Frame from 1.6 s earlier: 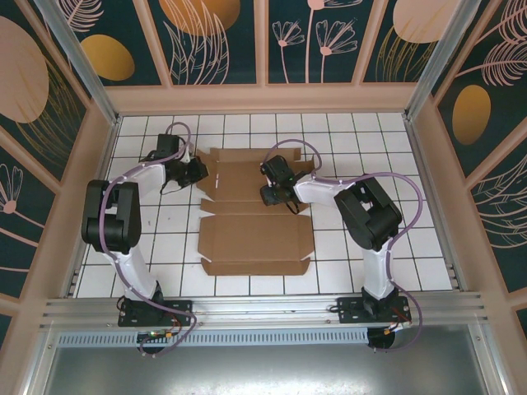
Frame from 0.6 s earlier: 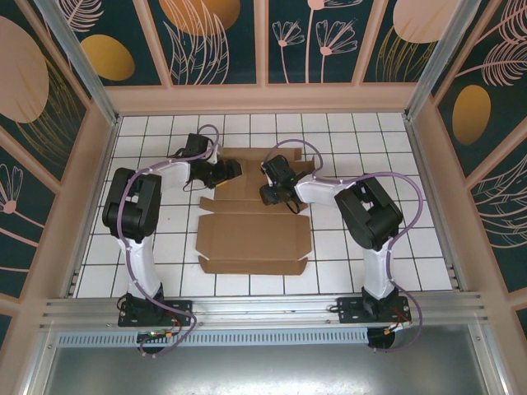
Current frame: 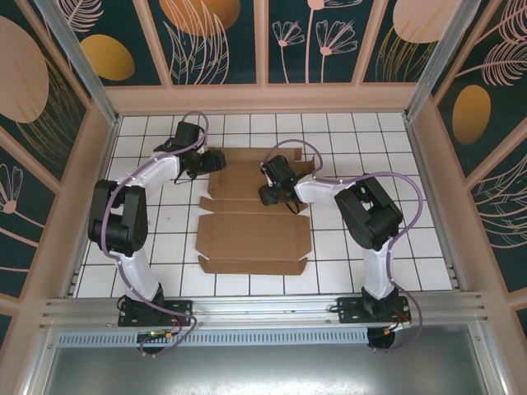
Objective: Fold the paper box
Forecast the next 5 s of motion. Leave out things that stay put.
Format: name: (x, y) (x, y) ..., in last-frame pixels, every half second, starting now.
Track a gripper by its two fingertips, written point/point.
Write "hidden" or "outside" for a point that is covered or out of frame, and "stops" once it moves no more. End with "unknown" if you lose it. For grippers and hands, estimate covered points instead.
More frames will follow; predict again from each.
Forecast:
robot's left gripper: (204, 168)/(221, 163) (205, 171)/(211, 170) (196, 171)/(211, 167) (195, 213)/(214, 207) (203, 204)/(220, 199) (215, 204)/(232, 200) (195, 137)/(212, 131) (199, 145)/(216, 138) (208, 147)/(222, 140) (220, 148)/(232, 139) (219, 143)/(231, 135)

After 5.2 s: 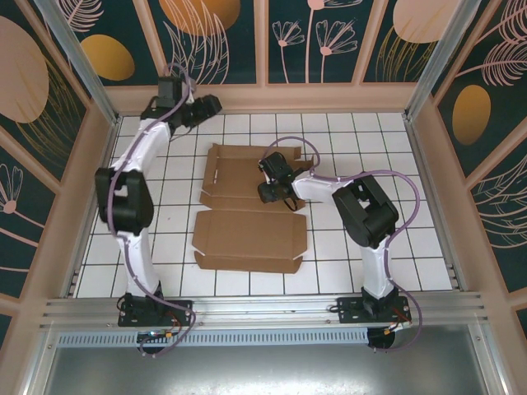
brown cardboard box: (253, 208) (253, 209) (253, 209) (257, 204) (260, 200) (260, 200) (259, 199) (251, 196) (244, 194) (242, 192) (241, 188)
robot's left gripper: (206, 115)/(219, 107) (239, 185)/(240, 185) (234, 205)/(234, 205) (243, 187)/(243, 187) (240, 177)/(241, 176) (225, 212)/(225, 212) (224, 211)/(224, 211) (222, 210)/(223, 210) (232, 214)/(232, 213) (235, 184)/(237, 183) (231, 166)/(235, 157)
robot's right gripper: (265, 193)/(275, 189) (279, 159)/(279, 159) (279, 179)/(279, 179) (292, 204)/(292, 204) (298, 172)/(314, 173) (320, 190)/(339, 195) (317, 188)/(325, 191) (311, 182)/(312, 182) (290, 161)/(291, 161) (273, 160)/(273, 160) (270, 157)/(270, 157)

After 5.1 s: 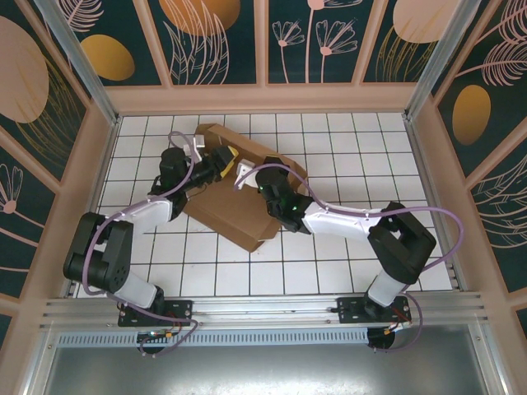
brown cardboard box: (240, 187) (240, 188) (240, 189) (237, 193) (239, 194) (241, 196) stops
robot's left gripper: (232, 161)/(237, 152) (237, 154)/(241, 143) (240, 145)/(240, 144) (232, 141)/(232, 140) (230, 145)/(230, 145) (224, 153)/(224, 152) (230, 159)/(230, 159) (228, 162)/(229, 162) (228, 161)/(228, 161) (226, 156)/(226, 156) (228, 150)/(228, 149)
robot's right gripper: (270, 158)/(270, 158) (269, 163)/(269, 163) (268, 168)/(269, 163) (256, 161)/(263, 154) (257, 226)/(257, 226) (269, 221)/(269, 221) (283, 220)/(285, 219) (284, 190)/(286, 189) (302, 176)/(303, 176) (334, 150)/(339, 151) (306, 169)/(312, 169)

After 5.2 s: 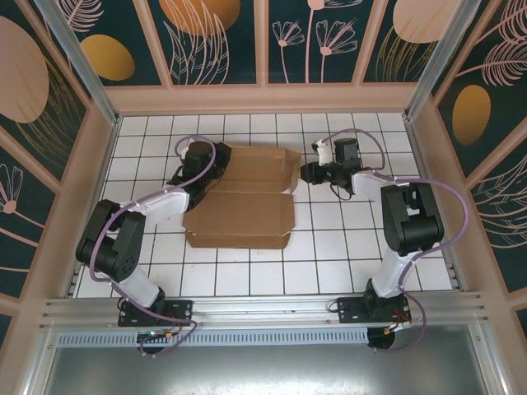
robot's right gripper: (300, 171)/(305, 170) (285, 181)/(292, 177) (286, 181)/(293, 177) (280, 171)/(288, 166) (279, 170)/(288, 165) (288, 184)/(298, 178) (285, 185)/(293, 180) (281, 186)/(288, 181) (276, 185)/(284, 179) (279, 175)/(284, 173) (281, 166)/(283, 165)

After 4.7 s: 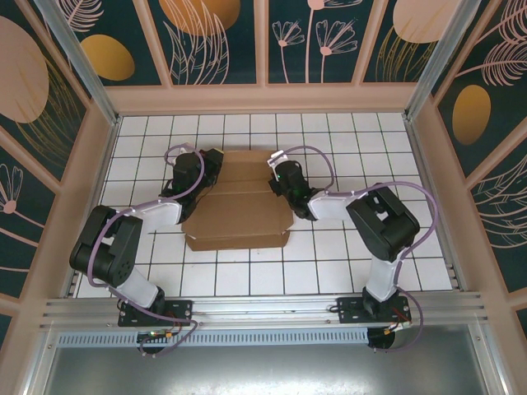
robot's left gripper: (221, 153)/(221, 153) (218, 152)/(219, 151) (222, 153)/(222, 152) (225, 155)/(225, 154) (225, 156)/(225, 155) (223, 157)/(223, 156) (220, 156)/(220, 155) (220, 156)/(220, 156) (224, 157)/(224, 156) (228, 168)/(230, 159) (231, 168)/(233, 159)
robot's right gripper: (280, 171)/(283, 169) (280, 163)/(282, 163) (279, 166)/(293, 162) (297, 165)/(315, 160) (282, 184)/(297, 175) (277, 174)/(286, 169) (277, 168)/(280, 167) (276, 168)/(290, 164) (281, 163)/(301, 156) (269, 160)/(280, 164) (258, 161)/(263, 171)

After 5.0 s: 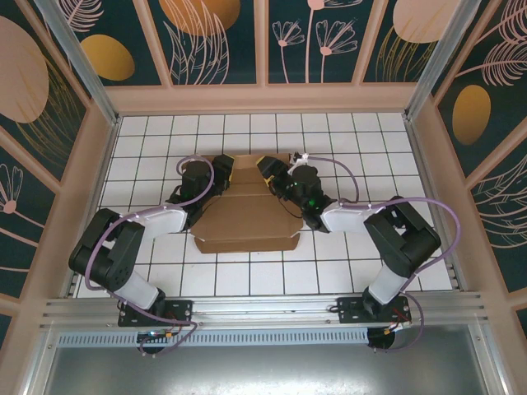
brown cardboard box: (245, 202) (247, 201) (250, 201) (263, 200) (272, 200) stops
robot's left gripper: (231, 168)/(233, 159) (233, 166)/(234, 158) (236, 167)/(237, 160) (224, 167)/(231, 157) (223, 143)/(235, 137) (229, 154)/(241, 149) (221, 154)/(237, 150) (230, 157)/(242, 151) (236, 158)/(244, 154) (234, 178)/(239, 177) (211, 180)/(213, 179)
robot's right gripper: (258, 161)/(263, 171) (260, 163)/(261, 168) (265, 162)/(266, 163) (288, 159)/(288, 160) (299, 164)/(299, 164) (297, 164)/(297, 165) stops

